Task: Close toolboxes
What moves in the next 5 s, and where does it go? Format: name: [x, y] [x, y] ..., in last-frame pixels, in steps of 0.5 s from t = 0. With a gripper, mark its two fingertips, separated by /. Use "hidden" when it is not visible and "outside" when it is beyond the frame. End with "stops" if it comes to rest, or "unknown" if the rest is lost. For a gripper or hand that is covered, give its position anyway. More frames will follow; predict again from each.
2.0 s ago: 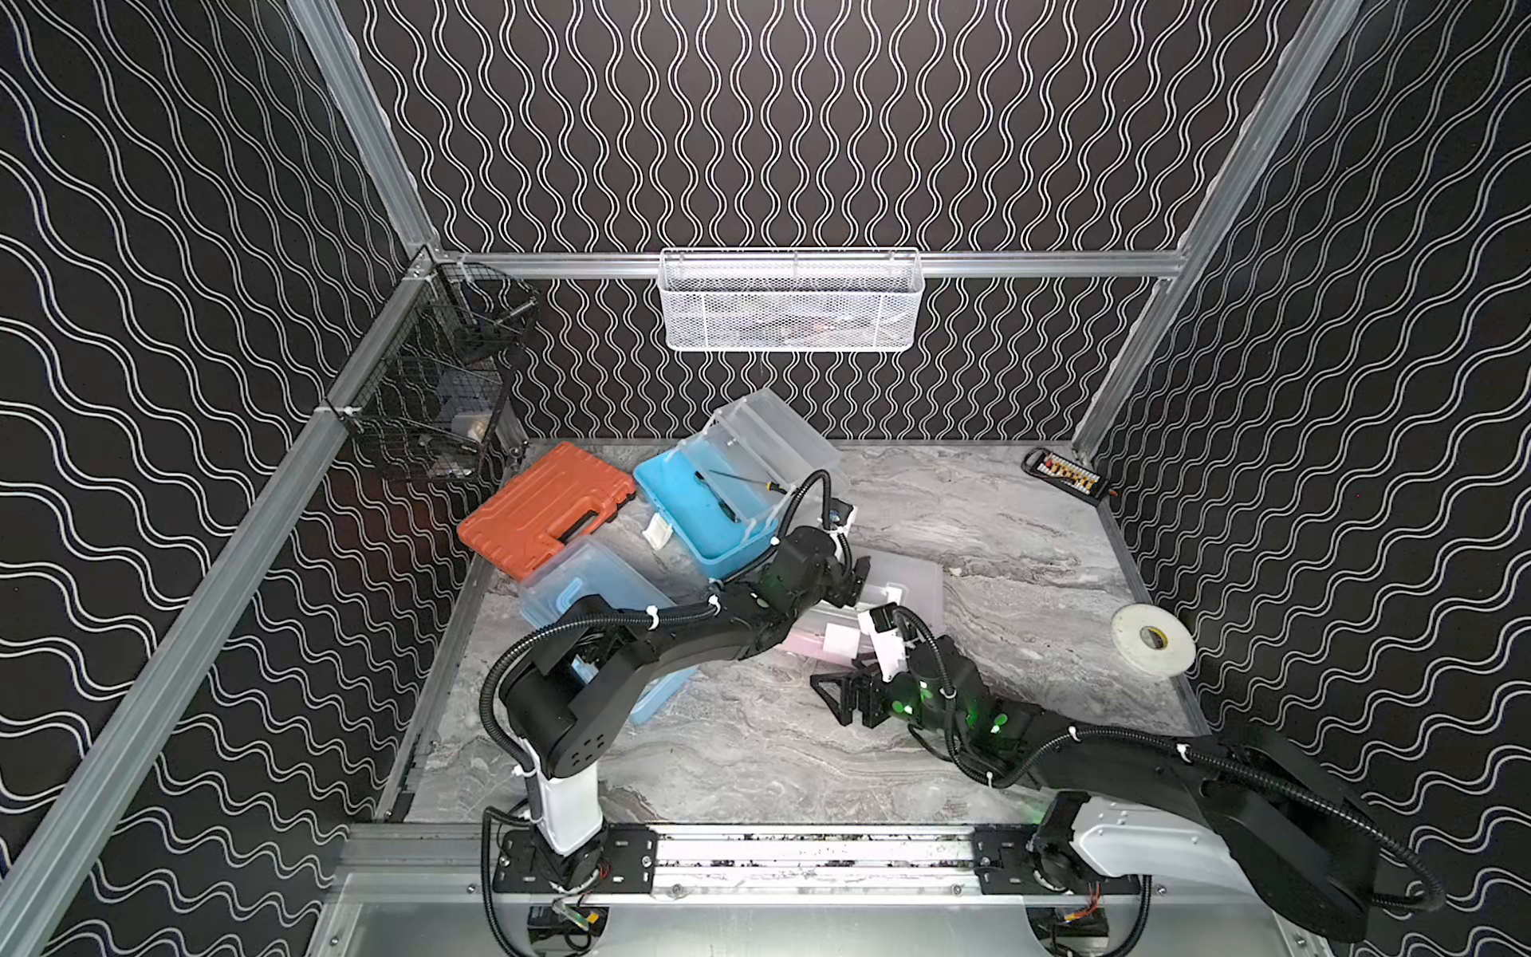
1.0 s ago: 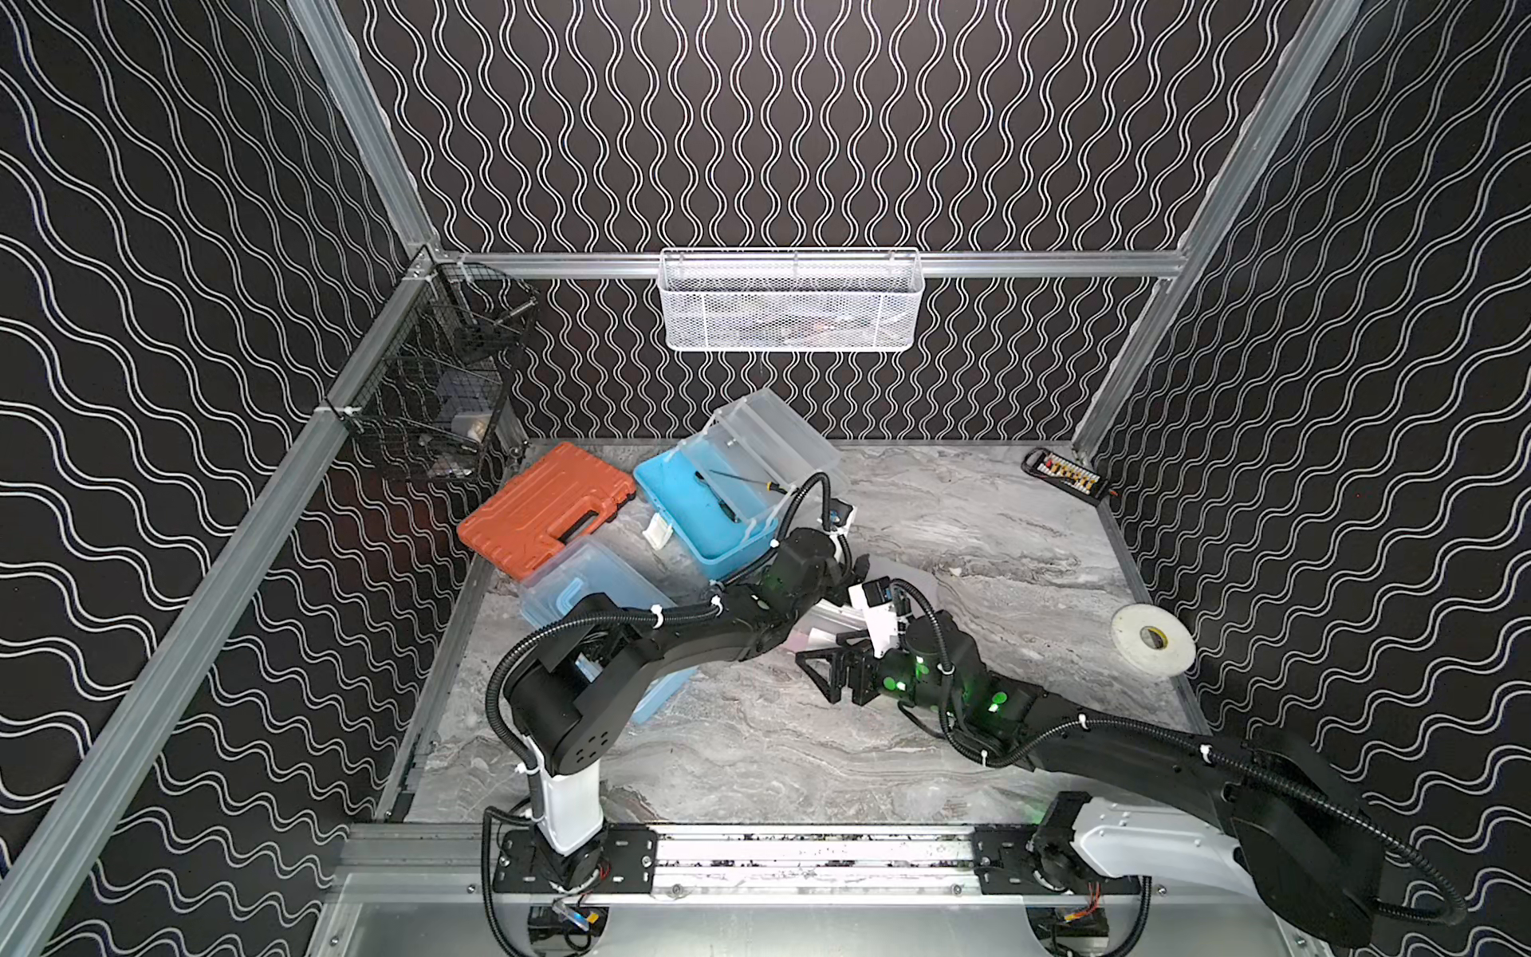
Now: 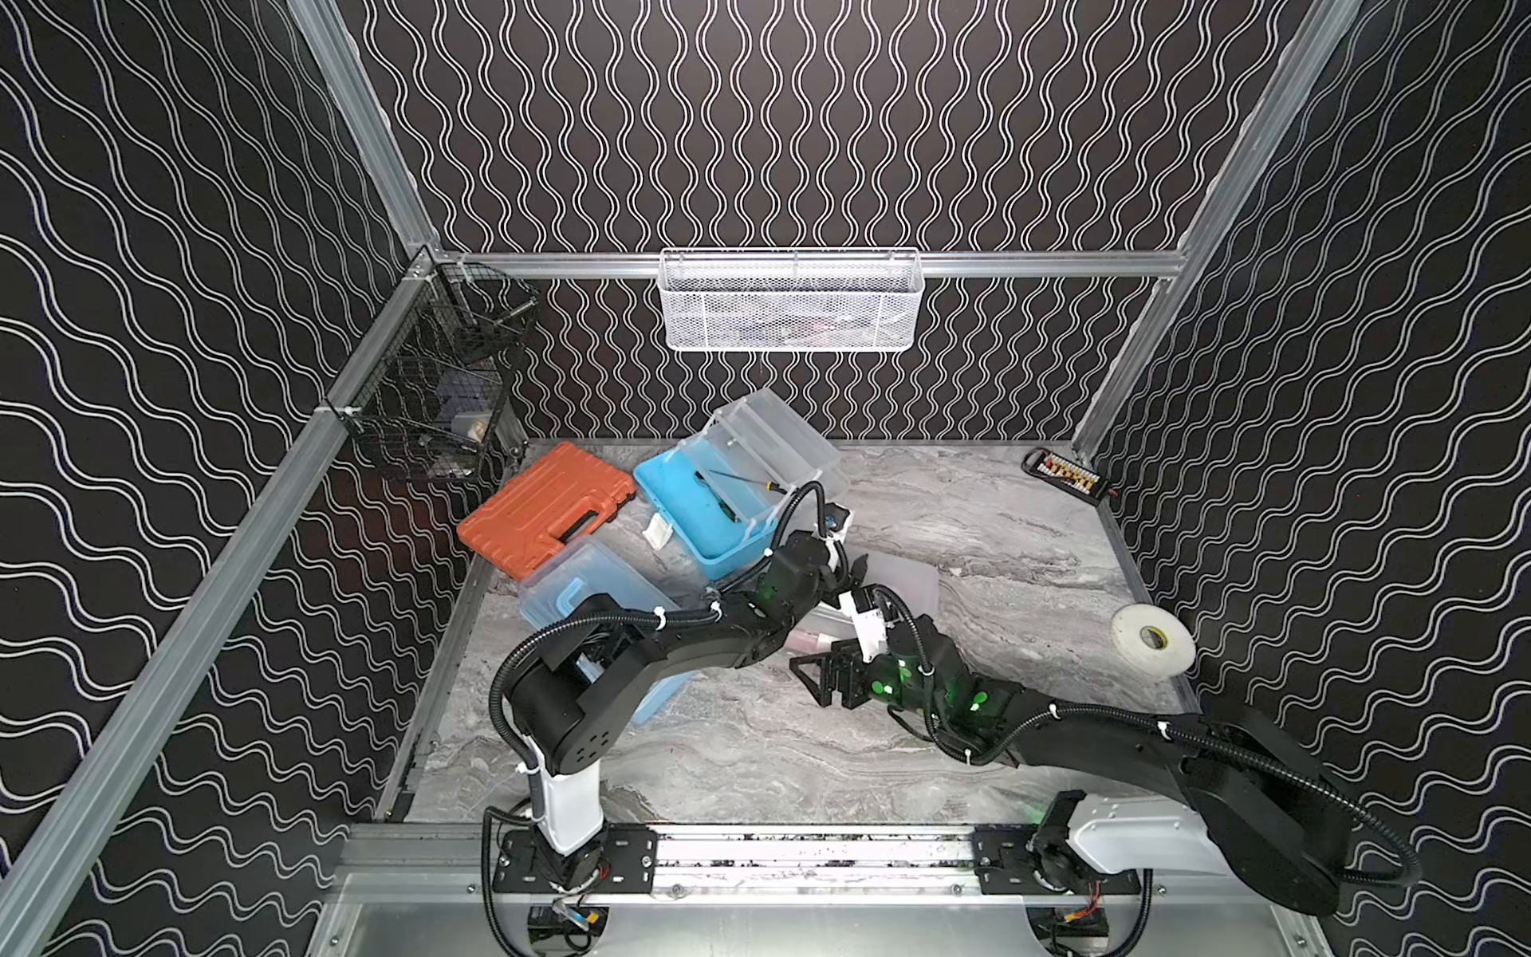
pink toolbox with clear lid: [861, 605] [861, 601] [861, 601] [861, 601] [861, 601] [861, 601] [861, 598] [854, 596] [852, 596] [861, 598] [895, 586]
robot's left gripper: [822, 547]/[863, 568] [824, 547]/[865, 569] [824, 548]/[865, 570] [824, 547]/[865, 569] [823, 547]/[864, 569] [823, 548]/[863, 569] [824, 546]/[865, 569] [799, 553]/[853, 578] [708, 544]/[768, 550] [677, 553]/[736, 550] [699, 530]/[756, 530]
robot's right gripper: [794, 660]/[834, 646] [805, 674]/[850, 662] [811, 664]/[858, 655] [817, 649]/[866, 647] [805, 672]/[849, 667] [806, 662]/[851, 657] [811, 655]/[855, 650] [852, 631]/[907, 629] [810, 613]/[871, 598] [767, 593]/[825, 575] [809, 566]/[868, 558]

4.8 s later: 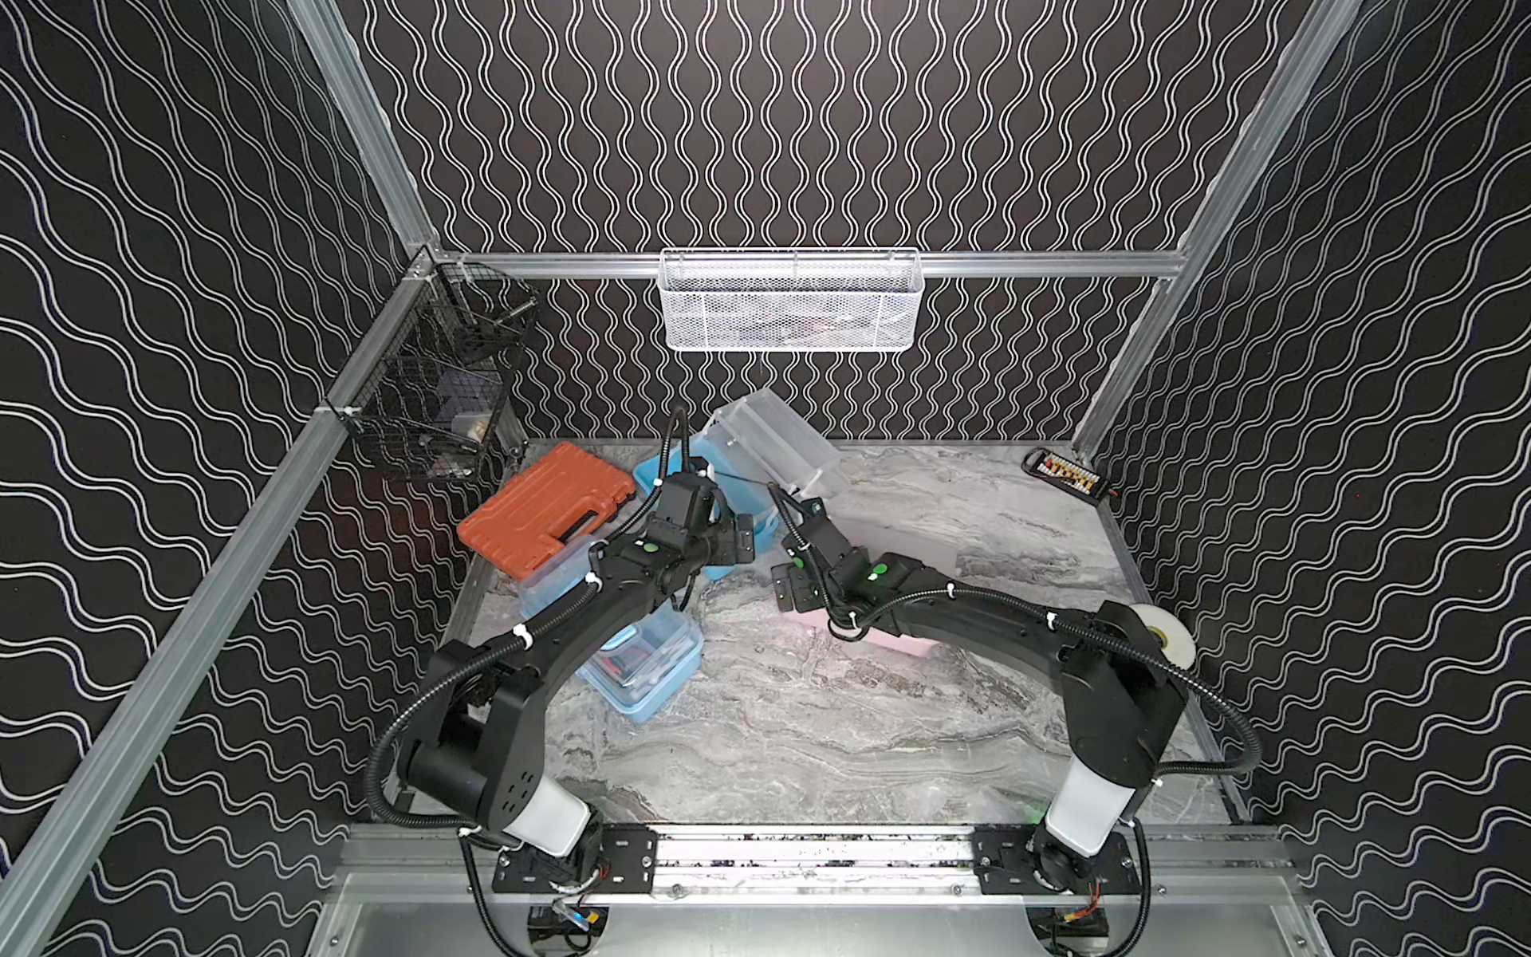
pink toolbox with clear lid: [873, 593] [940, 572] [1005, 545] [997, 551] [1005, 553] [1009, 553] [1013, 544] [1017, 531] stops
blue toolbox with white handle: [732, 488] [732, 488] [732, 488] [734, 501] [738, 518] [757, 532] [779, 548] [801, 565] [798, 571] stops
robot's left gripper: [692, 530]/[750, 529] [725, 532]/[781, 538] [732, 540]/[785, 549] [757, 565]/[804, 580] [778, 602]/[824, 623] [791, 624]/[835, 651] [814, 651]/[853, 689] [813, 670]/[848, 711] [816, 685]/[847, 731] stops
robot's right gripper: [785, 578]/[843, 565] [863, 537]/[921, 538] [925, 496]/[981, 505] [915, 516]/[971, 523] [898, 540]/[953, 545] [881, 568]/[932, 577] [915, 530]/[965, 546] [920, 545]/[965, 561] [919, 547]/[963, 563] [905, 545]/[947, 558] [900, 530]/[933, 540]

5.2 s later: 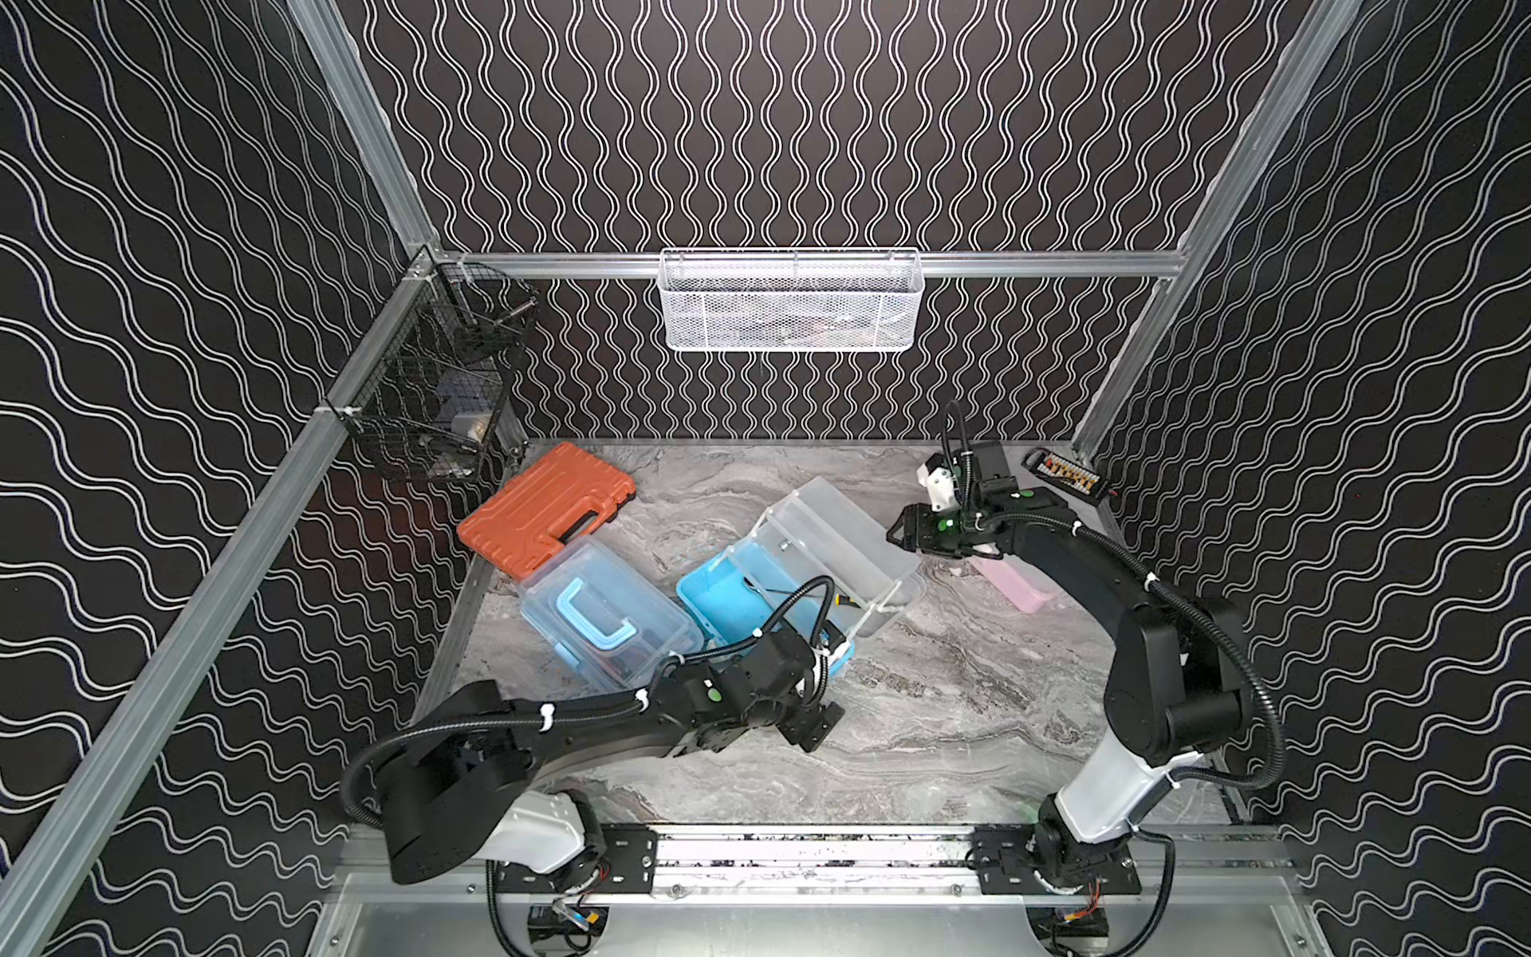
robot's left gripper: [803, 672]/[842, 715] [725, 671]/[777, 699] [703, 660]/[757, 679] [725, 605]/[772, 615] [743, 609]/[768, 614] [747, 610]/[772, 616] [739, 611]/[765, 618] [721, 609]/[779, 623] [721, 587]/[780, 600] [729, 550]/[791, 562] [748, 566]/[806, 576]
robot's right gripper: [887, 535]/[914, 540] [886, 543]/[896, 543] [915, 558]/[919, 558] [937, 576]/[941, 576] [930, 573]/[933, 573] [876, 567]/[879, 567] [863, 568]/[867, 568] [875, 567]/[879, 566] [874, 565]/[878, 564] [870, 565]/[874, 564] [856, 567]/[866, 564]

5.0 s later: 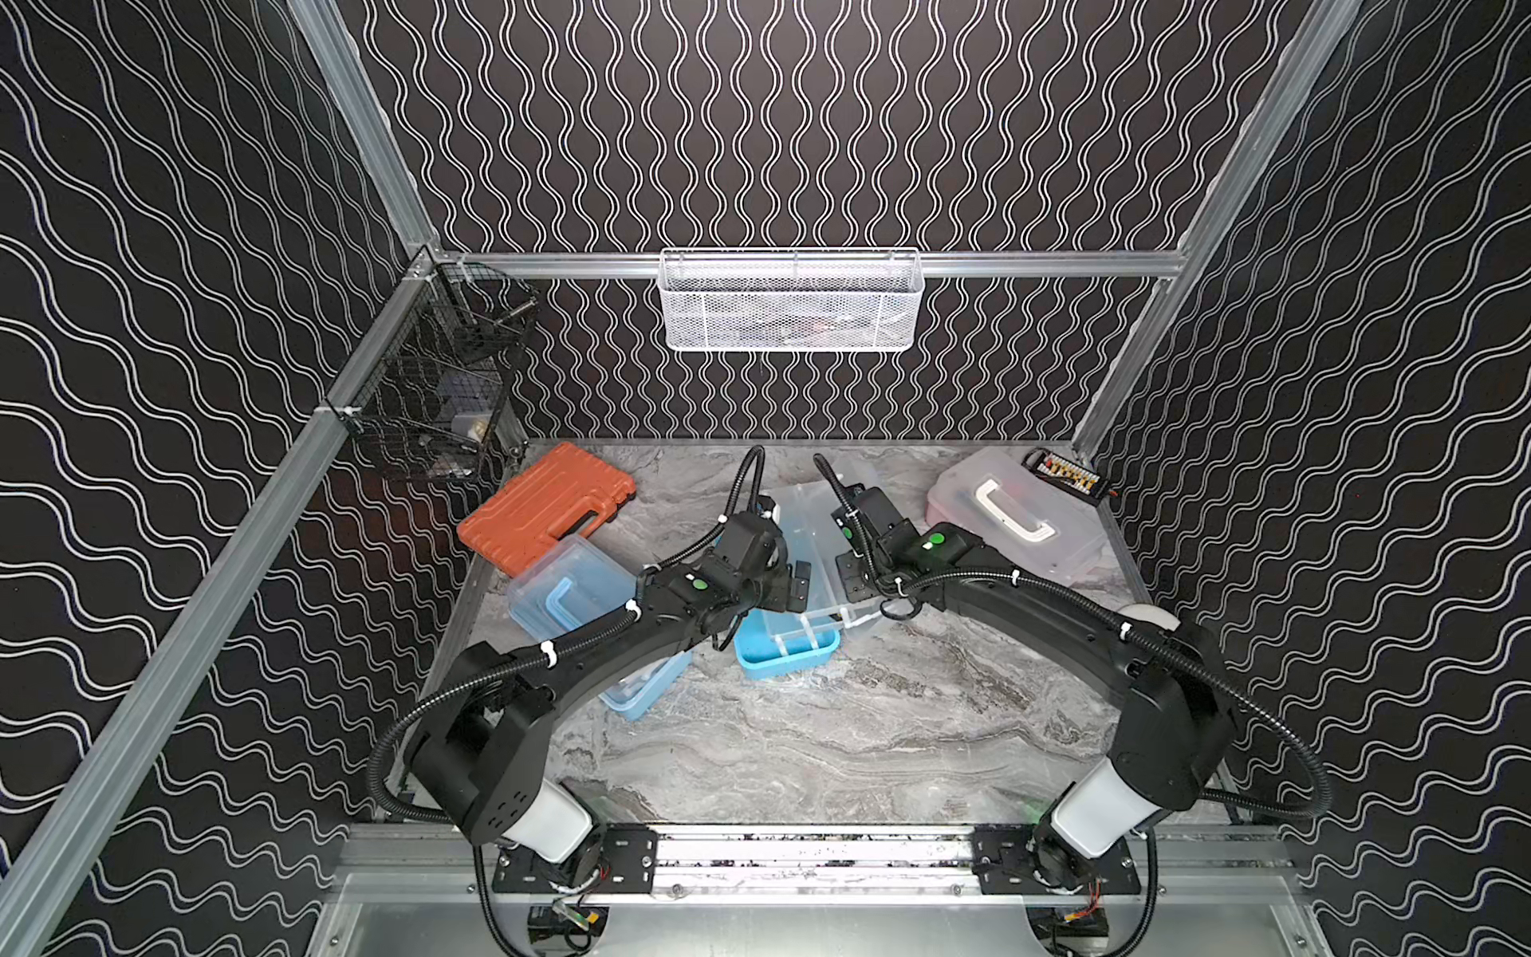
blue toolbox with white handle: [799, 581] [796, 581] [791, 581] [786, 580] [778, 576] [771, 573] [763, 569] stops
robot's left gripper: [748, 566]/[806, 576] [748, 567]/[806, 576] [718, 597]/[777, 606] [713, 596]/[772, 607] [711, 593]/[770, 604] [705, 585]/[766, 598] [703, 582]/[763, 595] [696, 586]/[757, 599] [704, 583]/[763, 598] [698, 566]/[758, 580] [664, 562]/[728, 569]
robot's right gripper: [857, 567]/[866, 565] [839, 552]/[868, 544] [854, 520]/[903, 510] [849, 548]/[893, 543] [812, 551]/[849, 546] [808, 548]/[845, 543] [808, 545]/[844, 539] [804, 543]/[840, 538] [802, 541]/[838, 536] [806, 545]/[849, 538] [798, 553]/[839, 546]

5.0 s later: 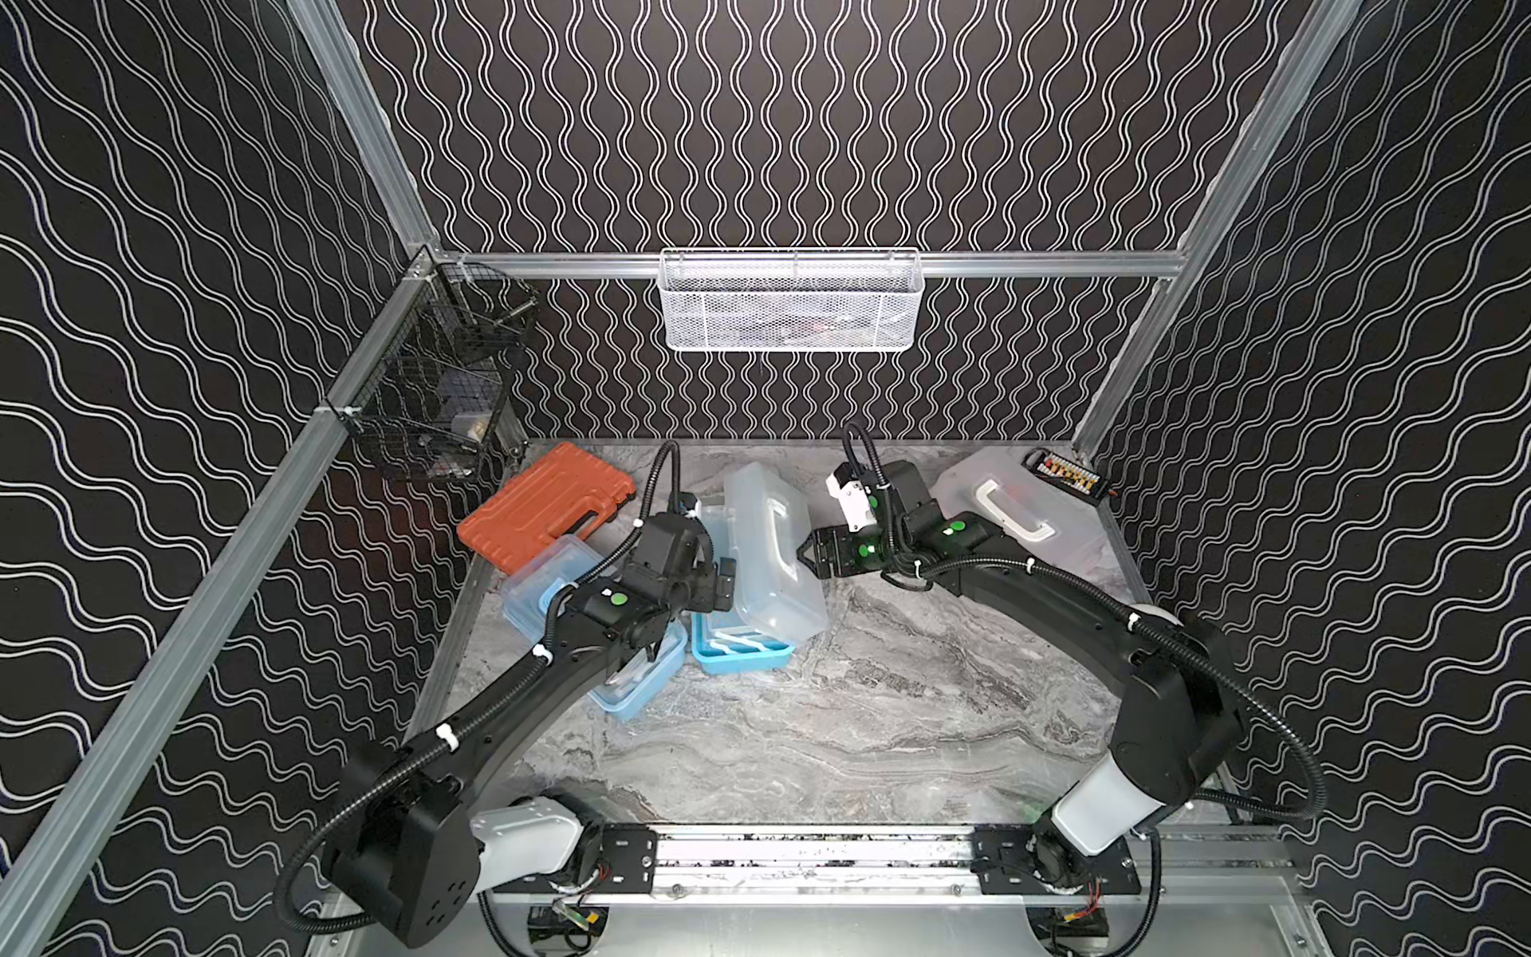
blue toolbox with white handle: [754, 574] [740, 584] [742, 584] [745, 587] [770, 593] [833, 596] [872, 588] stops
robot's left gripper: [664, 562]/[728, 569] [641, 561]/[705, 565] [642, 564]/[707, 563] [635, 570]/[699, 568] [645, 573]/[708, 571] [685, 577]/[744, 580] [752, 597]/[808, 617] [769, 621]/[821, 649] [785, 609]/[836, 636] [773, 599]/[827, 620] [765, 583]/[821, 602]
robot's right gripper: [798, 553]/[839, 546] [783, 558]/[827, 549] [739, 572]/[791, 555] [727, 568]/[775, 553] [760, 575]/[804, 560] [842, 577]/[897, 560] [884, 572]/[945, 558] [858, 596]/[916, 582] [850, 604]/[907, 591] stops

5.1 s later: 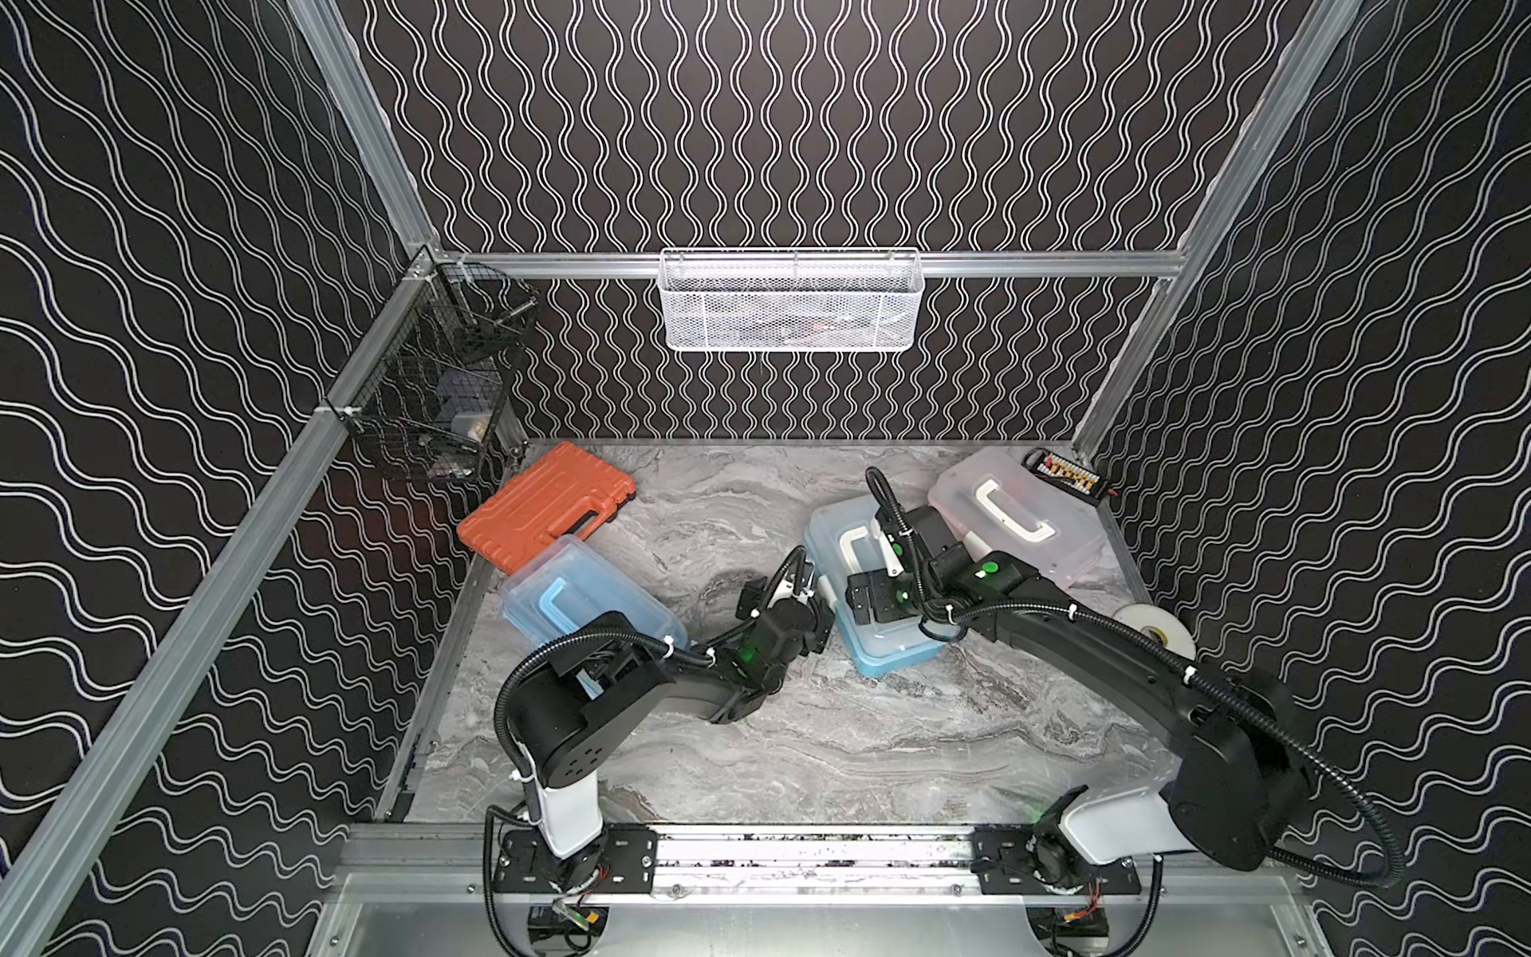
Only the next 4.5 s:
robot's right gripper: [847, 597]/[904, 585] [846, 601]/[902, 588] [845, 590]/[900, 579] [875, 552]/[931, 550] [880, 553]/[934, 555] [877, 556]/[930, 558] [872, 555]/[924, 558] stops

